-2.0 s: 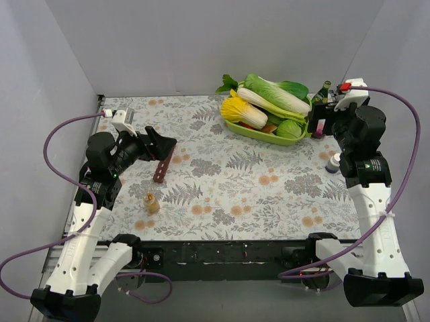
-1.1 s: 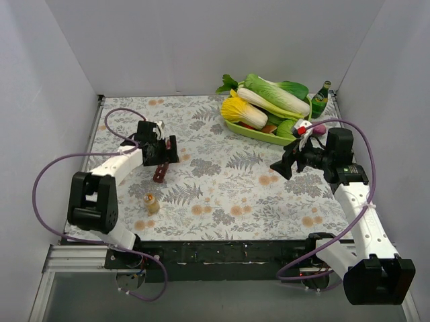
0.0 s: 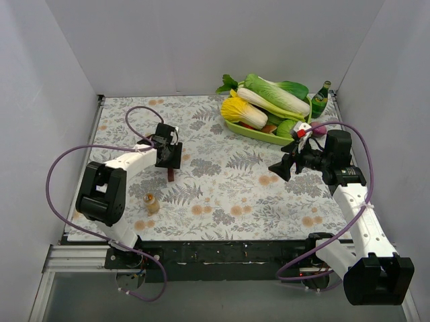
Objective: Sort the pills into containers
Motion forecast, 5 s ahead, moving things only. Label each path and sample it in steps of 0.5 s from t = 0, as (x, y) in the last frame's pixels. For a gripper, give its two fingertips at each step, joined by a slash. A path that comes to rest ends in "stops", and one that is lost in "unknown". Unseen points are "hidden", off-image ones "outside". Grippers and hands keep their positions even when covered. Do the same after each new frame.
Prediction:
dark red pill organizer: (171, 160) (190, 166) (217, 178) (219, 180) (220, 181) (221, 182) (221, 181) (225, 185) (228, 197) (226, 199) (225, 199)
robot's left gripper: (170, 166)/(178, 167) (186, 172)/(190, 174) (208, 185)/(212, 191) (214, 191)/(231, 208) (209, 192)/(225, 203) (209, 186)/(224, 197) (208, 188)/(219, 196) (213, 195)/(217, 201) (214, 202)/(217, 209) stops
robot's right gripper: (269, 167)/(281, 149) (269, 167)/(281, 149) (270, 167)/(283, 150) (271, 167)/(283, 149) (267, 182)/(273, 161) (267, 183)/(272, 162) (267, 184)/(272, 164) (265, 200)/(262, 179) (251, 201)/(243, 182) (245, 200)/(238, 185) (243, 201)/(237, 184)

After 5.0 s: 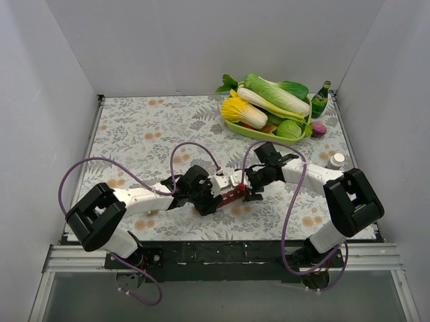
robot's left gripper: (213, 204)/(216, 211) (214, 203)/(217, 210) (215, 203)/(218, 211) (213, 202)/(216, 209) (212, 204)/(215, 212) (213, 206)/(216, 214) (215, 204)/(218, 211) (215, 203)/(218, 210) (215, 202)/(218, 209) (211, 193)/(219, 205) (195, 169)/(214, 178)
robot's right gripper: (243, 201)/(237, 184) (244, 200)/(238, 182) (241, 198)/(237, 187) (239, 197)/(236, 188) (238, 194)/(237, 186) (237, 176)/(238, 171) (241, 170)/(244, 160) (240, 189)/(240, 189) (238, 183)/(238, 183) (241, 172)/(241, 170) (253, 192)/(255, 172)

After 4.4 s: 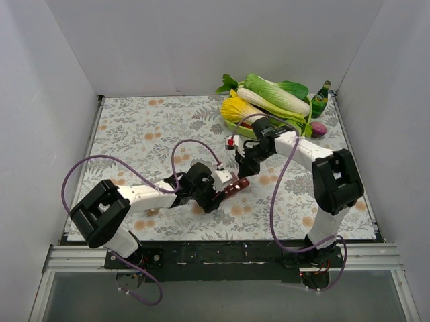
clear bottle of yellow pills: (152, 204) (152, 204) (152, 204) (152, 204) (152, 204) (152, 204) (165, 198) (209, 187) (241, 177) stops
small bottle cap: hidden hidden hidden (150, 197) (150, 197) hidden hidden hidden hidden (232, 173) hidden
robot's left gripper: (212, 196)/(219, 206) (201, 175)/(219, 186) (154, 182)/(176, 173) (143, 194)/(155, 184) (141, 202)/(153, 192) (145, 203)/(154, 195) (158, 197)/(165, 193) (220, 180)/(225, 180) (232, 171)/(236, 170) (231, 169)/(235, 168) (220, 170)/(228, 186)
robot's right gripper: (239, 177)/(239, 177) (252, 187)/(253, 170) (253, 191)/(255, 172) (253, 190)/(256, 172) (253, 191)/(256, 172) (254, 192)/(256, 173) (255, 198)/(254, 179) (240, 197)/(238, 175) (236, 190)/(238, 172) (236, 185)/(237, 172) (237, 194)/(236, 180)

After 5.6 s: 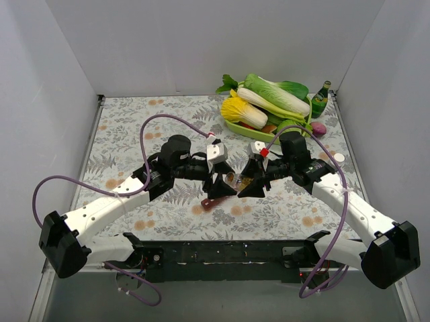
small bottle cap: (230, 178) (234, 178) (230, 179) (232, 184) (229, 188) (231, 186) (233, 184) (231, 182) (230, 184) stops
robot's left gripper: (236, 175)/(237, 192) (234, 178)/(237, 183) (233, 184)/(247, 172) (215, 187)/(222, 206) (231, 174)/(234, 199) (235, 183)/(237, 192) (232, 184)/(237, 182) (233, 188)/(245, 176) (217, 185)/(228, 195) (229, 175)/(232, 201) (235, 183)/(236, 190)

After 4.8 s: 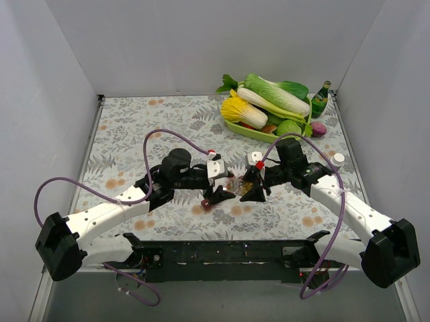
clear bottle of yellow pills: (241, 187) (244, 186) (243, 185) (244, 185) (246, 184) (247, 185) (252, 157) (268, 81) (282, 84) (264, 133) (253, 166)
small bottle cap: (230, 186) hidden hidden (202, 180) (159, 183) (153, 180) (153, 180) hidden hidden hidden hidden
robot's left gripper: (235, 179)/(236, 196) (235, 184)/(239, 188) (231, 187)/(236, 183) (202, 171)/(206, 167) (152, 187)/(158, 181) (147, 181)/(163, 166) (181, 180)/(193, 180) (180, 176)/(191, 179) (180, 176)/(191, 180) (179, 175)/(191, 181) (179, 173)/(191, 181)
robot's right gripper: (240, 200)/(238, 186) (241, 200)/(240, 186) (240, 199)/(239, 185) (241, 197)/(240, 183) (243, 195)/(244, 181) (244, 196)/(245, 181) (244, 192)/(243, 178) (252, 90)/(255, 74) (274, 88)/(274, 74) (259, 162)/(257, 148) (245, 176)/(246, 163)

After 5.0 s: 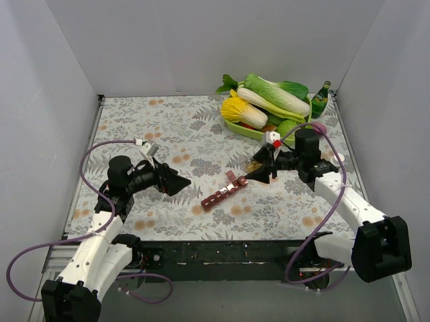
clear bottle of yellow pills: (253, 166) (255, 176) (253, 180) (250, 181) (249, 180) hidden hidden hidden hidden hidden hidden
robot's right gripper: (245, 175)/(246, 163) (251, 187)/(253, 174) (254, 197)/(255, 184) (253, 192)/(253, 180) (254, 191)/(254, 179) stops

